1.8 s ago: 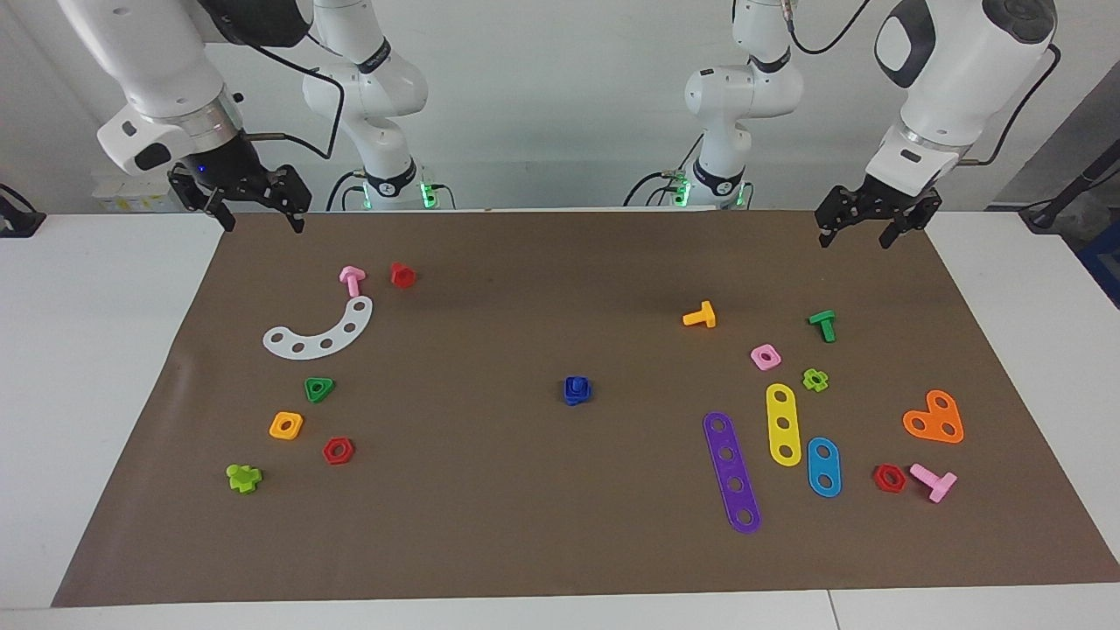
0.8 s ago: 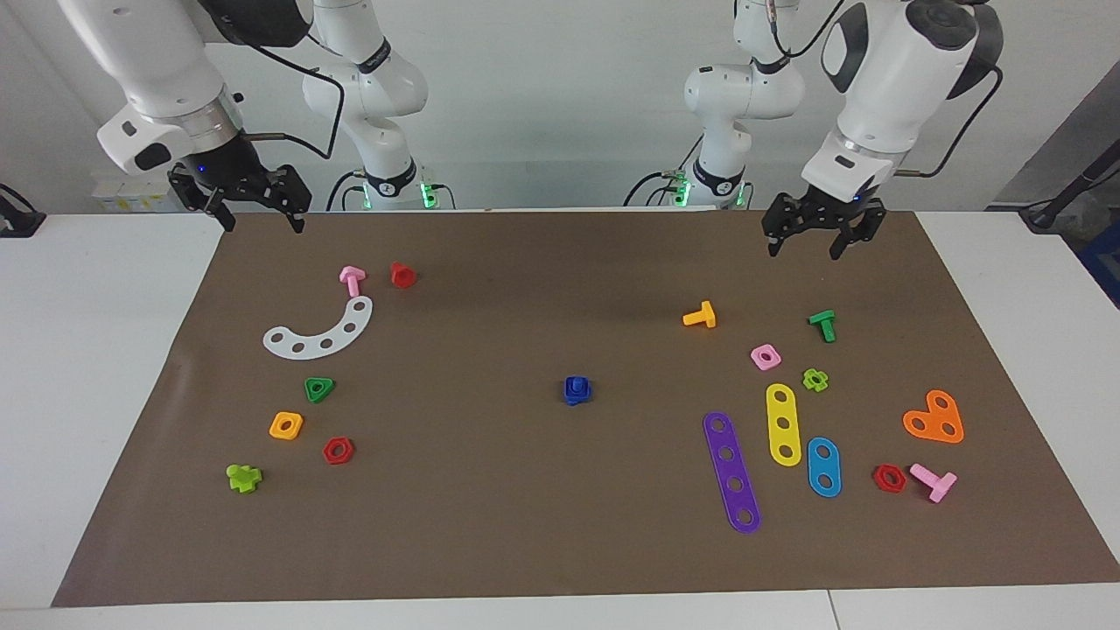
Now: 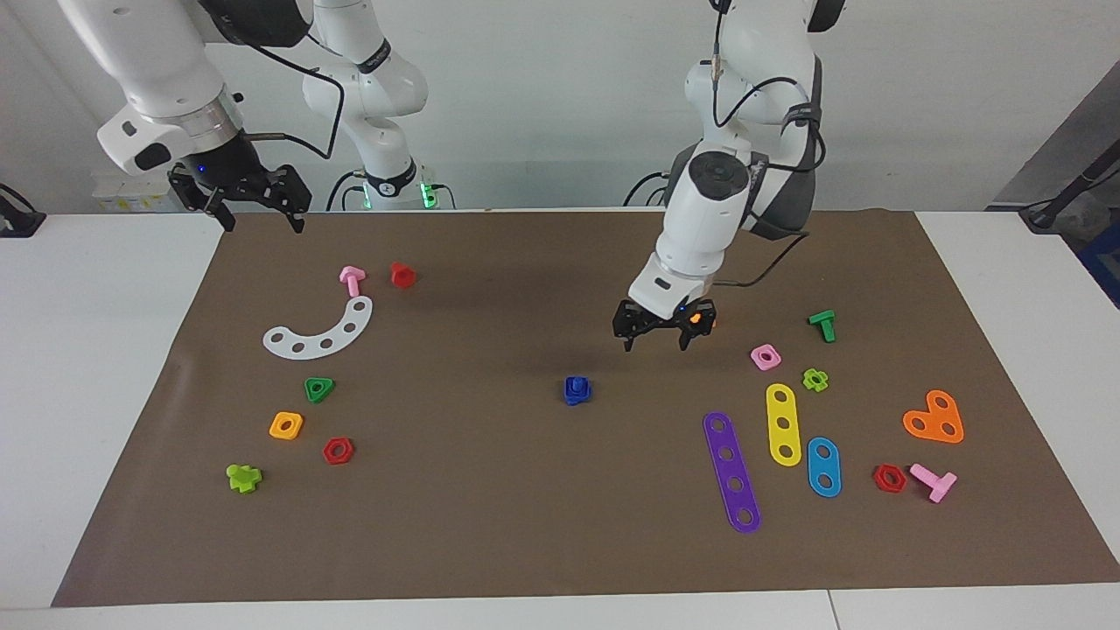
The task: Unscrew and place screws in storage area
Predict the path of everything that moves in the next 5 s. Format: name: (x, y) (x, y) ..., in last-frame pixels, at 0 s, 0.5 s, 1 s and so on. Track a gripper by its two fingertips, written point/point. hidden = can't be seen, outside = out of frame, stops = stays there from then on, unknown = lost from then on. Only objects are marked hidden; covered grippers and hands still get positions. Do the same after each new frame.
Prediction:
blue square nut: (576, 387) (576, 387) (576, 387) (576, 387) (576, 387) (576, 387) (577, 387) (586, 382) (637, 393) hidden (716, 380)
robot's left gripper: (632, 346)/(683, 345) (579, 385)/(627, 382) (563, 388)/(609, 388) (561, 390)/(604, 391) (559, 389)/(596, 390) (562, 391)/(592, 392) (566, 390)/(590, 391) (570, 384)/(594, 384) (619, 395)/(644, 393) (699, 395)/(723, 397) (705, 376)/(733, 379)

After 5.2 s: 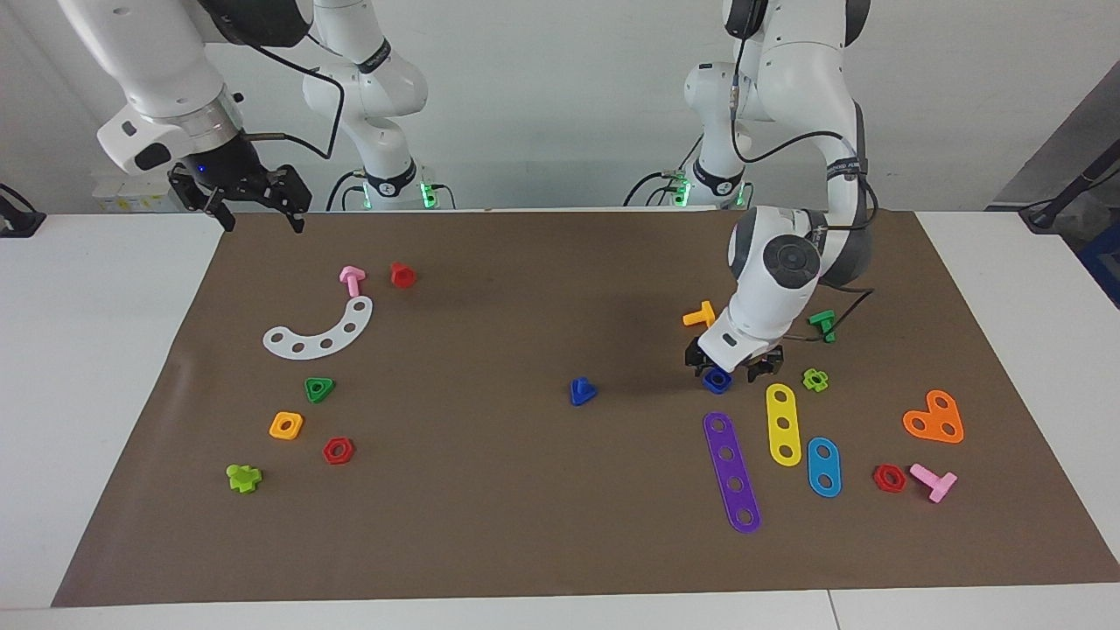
blue triangle-head screw: (583, 392) (583, 392) (583, 392) (583, 392) (583, 392) (583, 392) (583, 392) (581, 392) (577, 393) (535, 393) (441, 388)
robot's left gripper: (700, 372)/(747, 377) (785, 346)/(839, 350) (845, 297)/(901, 297) (846, 255)/(904, 254) (846, 262)/(903, 260) (846, 262)/(903, 261) (859, 254)/(917, 252) stops
robot's right gripper: (232, 226)/(297, 227) (232, 226)/(297, 227) (259, 250)/(322, 247) (426, 296)/(483, 297) (534, 354)/(584, 355) (552, 384)/(600, 378) (561, 395)/(596, 389) (567, 395)/(591, 391) (575, 395)/(585, 393) (530, 397)/(541, 395) (375, 386)/(387, 383)

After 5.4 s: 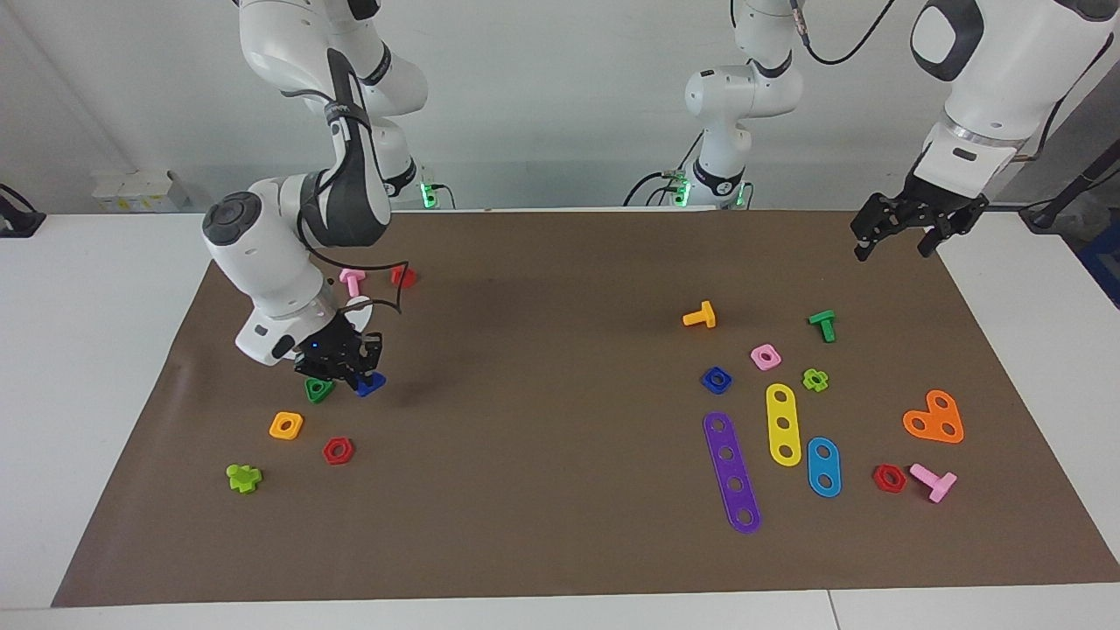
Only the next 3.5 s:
robot's right gripper: (357, 387)/(367, 384) (349, 391)/(359, 388) (346, 392)/(363, 387) (312, 388)/(365, 375) (260, 347)/(320, 349) (234, 239)/(297, 244) stops

